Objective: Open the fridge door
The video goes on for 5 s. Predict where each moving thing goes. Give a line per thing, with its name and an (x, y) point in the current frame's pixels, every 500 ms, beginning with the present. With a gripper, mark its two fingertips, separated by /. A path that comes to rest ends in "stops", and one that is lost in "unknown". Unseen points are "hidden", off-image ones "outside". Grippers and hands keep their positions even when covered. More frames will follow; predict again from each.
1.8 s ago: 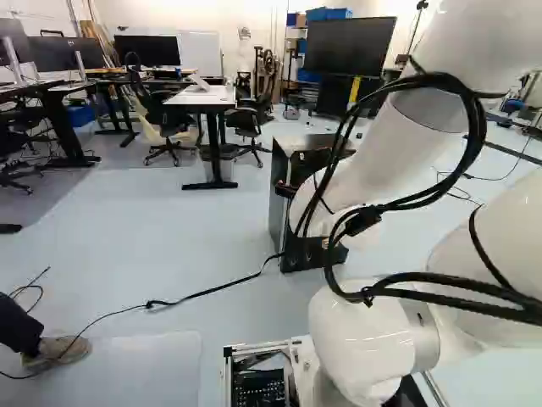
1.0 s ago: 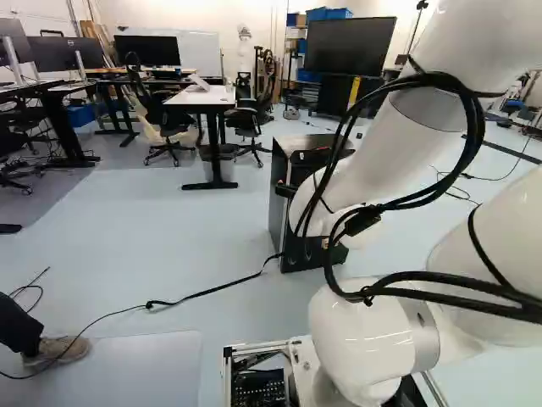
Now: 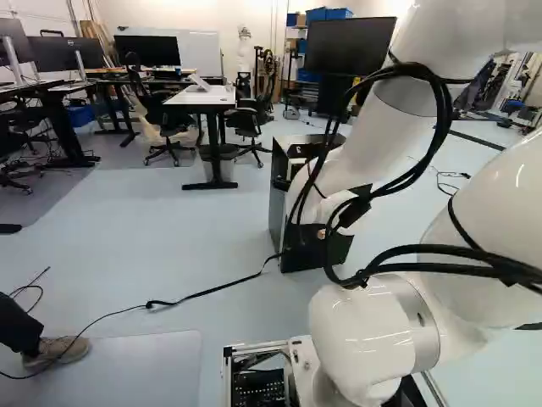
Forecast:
robot gripper: (295, 176)/(337, 180) (294, 168)/(332, 177) (294, 162)/(326, 175) (294, 155)/(320, 175) (296, 151)/(314, 176) (298, 148)/(308, 177) (300, 145)/(302, 179) (303, 147)/(302, 182) (304, 152)/(301, 187) stops

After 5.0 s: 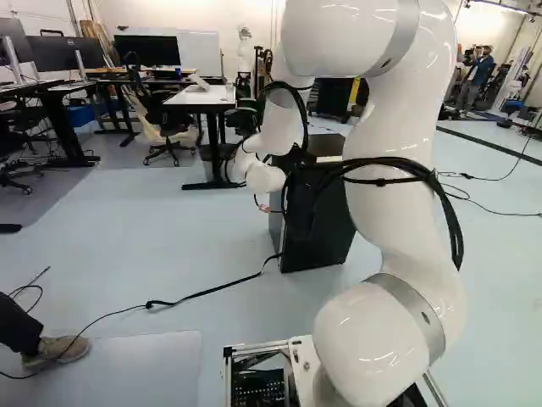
black mini fridge door: (324, 215) (324, 215) (324, 215) (324, 215) (324, 215) (324, 215) (326, 217) (328, 222) (331, 227) (337, 231) (346, 235)
robot gripper: (303, 153)/(300, 188) (302, 152)/(299, 187) (303, 150)/(300, 185) (304, 149)/(301, 184) (306, 148)/(302, 183) (308, 150)/(304, 184) (314, 153)/(310, 190) (322, 158)/(318, 197) (332, 164)/(327, 206) (348, 171)/(341, 217) (366, 180)/(358, 230)

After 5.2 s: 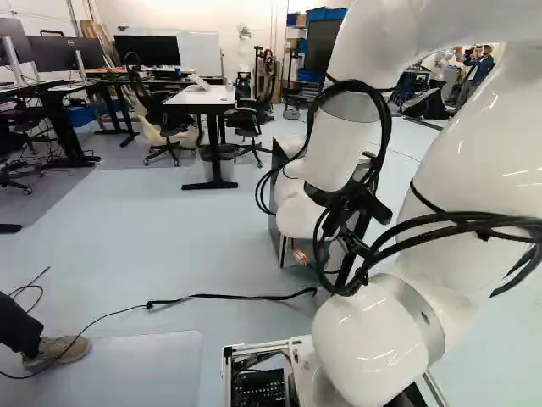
black mini fridge door: (350, 237) (355, 237) (358, 238) (361, 238) (370, 238) (382, 239) (392, 239) (398, 238) (402, 238) stops
robot gripper: (373, 184)/(365, 235) (381, 184)/(375, 238) (386, 182)/(384, 237) (389, 181)/(387, 231) (399, 176)/(395, 224) (412, 170)/(407, 215) (423, 167)/(418, 209) (432, 165)/(427, 205) (440, 162)/(435, 202) (441, 163)/(436, 202) (436, 166)/(431, 206)

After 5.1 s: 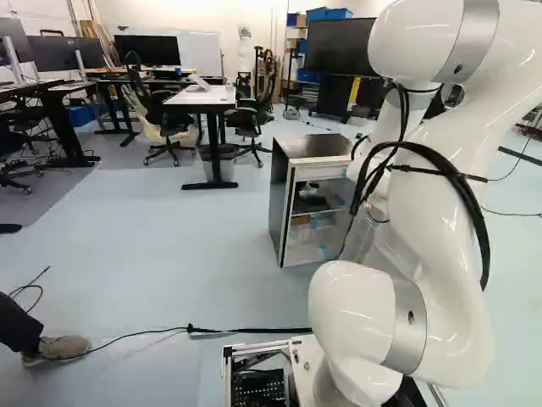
robot gripper: (435, 166)/(430, 207) (429, 170)/(424, 213) (421, 175)/(416, 219) (413, 178)/(408, 225) (405, 181)/(400, 230) (404, 181)/(399, 230) (400, 178)/(398, 227) (384, 173)/(392, 220) (354, 172)/(377, 207) (326, 174)/(361, 195) (308, 178)/(349, 188)

